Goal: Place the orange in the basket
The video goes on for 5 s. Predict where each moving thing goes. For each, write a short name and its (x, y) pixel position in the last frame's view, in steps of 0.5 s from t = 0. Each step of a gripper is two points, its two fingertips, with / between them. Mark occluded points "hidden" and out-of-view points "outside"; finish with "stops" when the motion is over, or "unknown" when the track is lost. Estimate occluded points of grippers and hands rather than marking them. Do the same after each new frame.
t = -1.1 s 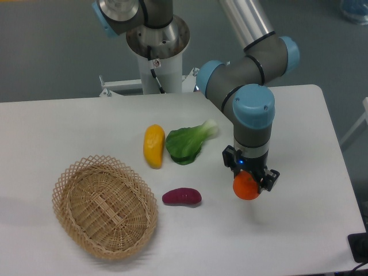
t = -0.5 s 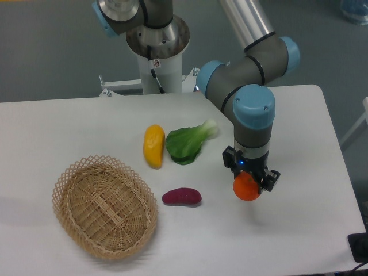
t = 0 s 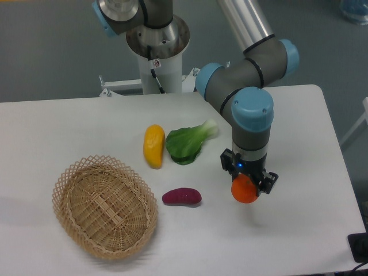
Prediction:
orange: (244, 189) (221, 198) (198, 206) (168, 211) (150, 216) (134, 222) (125, 228) (119, 233) stops
gripper: (257, 191)/(237, 180) (237, 203)/(218, 191) (211, 210)/(192, 198) (183, 214)/(164, 202) (153, 216)/(135, 203) (145, 217)/(124, 201) (144, 218)/(119, 198) (156, 220)/(129, 204) (205, 209)/(173, 198) (242, 202)/(209, 190) (244, 202)/(212, 189)

